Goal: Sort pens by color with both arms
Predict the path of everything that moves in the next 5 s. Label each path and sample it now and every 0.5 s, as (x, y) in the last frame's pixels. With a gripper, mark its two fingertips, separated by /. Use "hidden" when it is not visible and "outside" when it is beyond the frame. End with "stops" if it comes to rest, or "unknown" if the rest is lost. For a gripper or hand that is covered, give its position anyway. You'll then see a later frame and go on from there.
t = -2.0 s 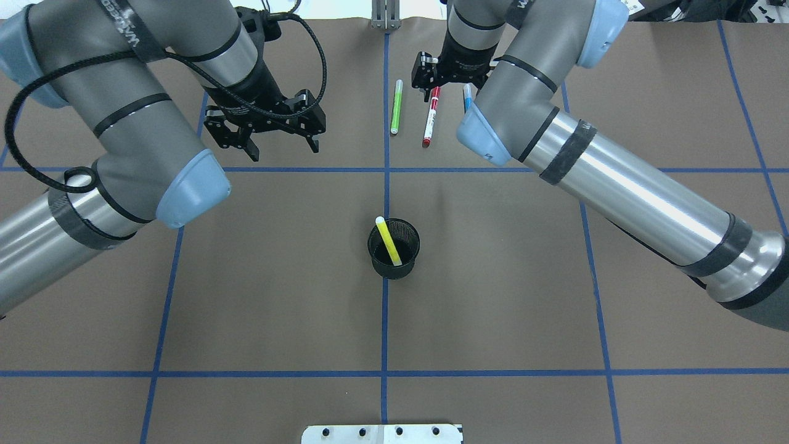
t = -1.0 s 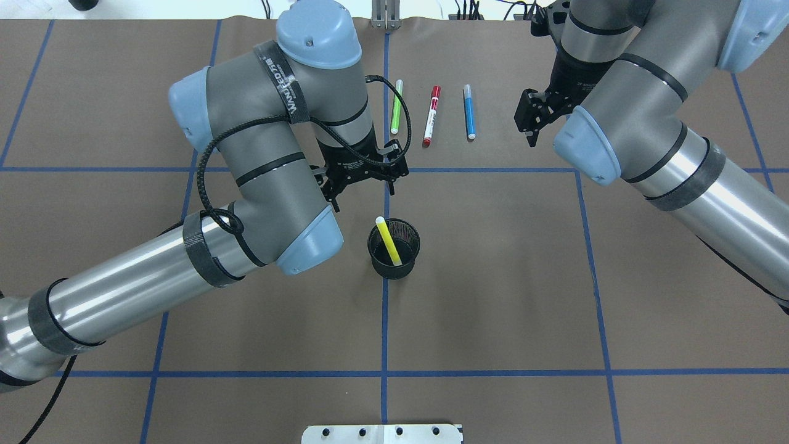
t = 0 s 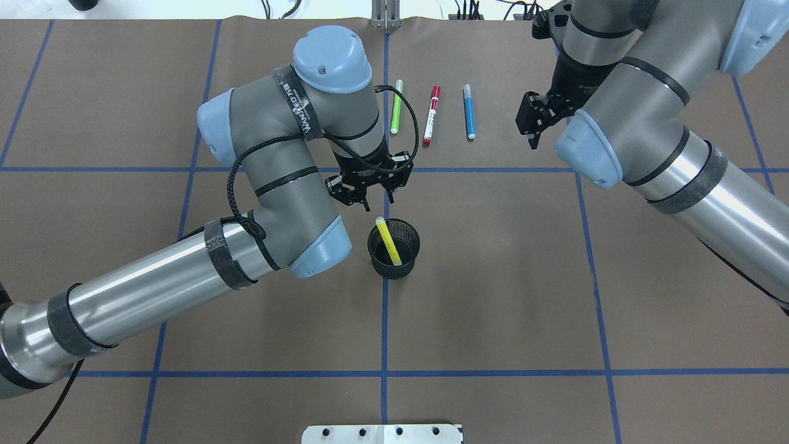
yellow marker pen: (390, 244) (390, 244) (390, 244) (390, 244) (390, 243) (391, 241) (390, 238) (379, 184) (371, 126) (364, 69) (350, 45)
robot's left gripper: (367, 206)/(390, 198) (371, 211)/(392, 204) (372, 214)/(390, 208) (372, 218)/(389, 212) (373, 221)/(387, 216) (377, 220)/(386, 217) (374, 212)/(383, 209) (361, 161)/(371, 157) (349, 102)/(359, 98) (338, 50)/(346, 45) (326, 28)/(333, 23)

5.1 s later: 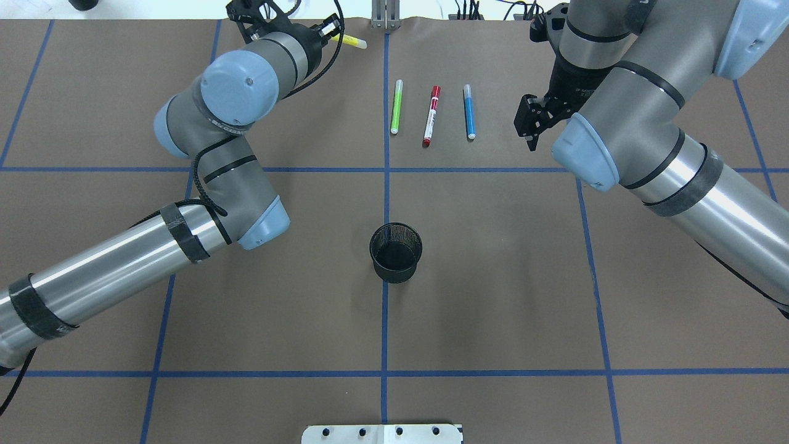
yellow marker pen: (345, 39) (337, 65) (353, 85) (360, 109) (361, 112) (361, 112) hidden (361, 112) stops
robot's left gripper: (323, 33)/(330, 28) (323, 62)/(330, 58) (341, 74)/(347, 69) (340, 77)/(355, 66) (340, 79)/(362, 63) (344, 91)/(383, 73) (315, 116)/(361, 109) (217, 113)/(270, 122) (49, 74)/(104, 96) outside outside
robot's right gripper: (532, 148)/(585, 137) (532, 149)/(584, 139) (531, 151)/(583, 140) (530, 151)/(583, 141) (530, 151)/(582, 140) (530, 149)/(582, 139) (534, 138)/(586, 127) (577, 124)/(630, 114) (678, 122)/(730, 106) (778, 140)/outside outside

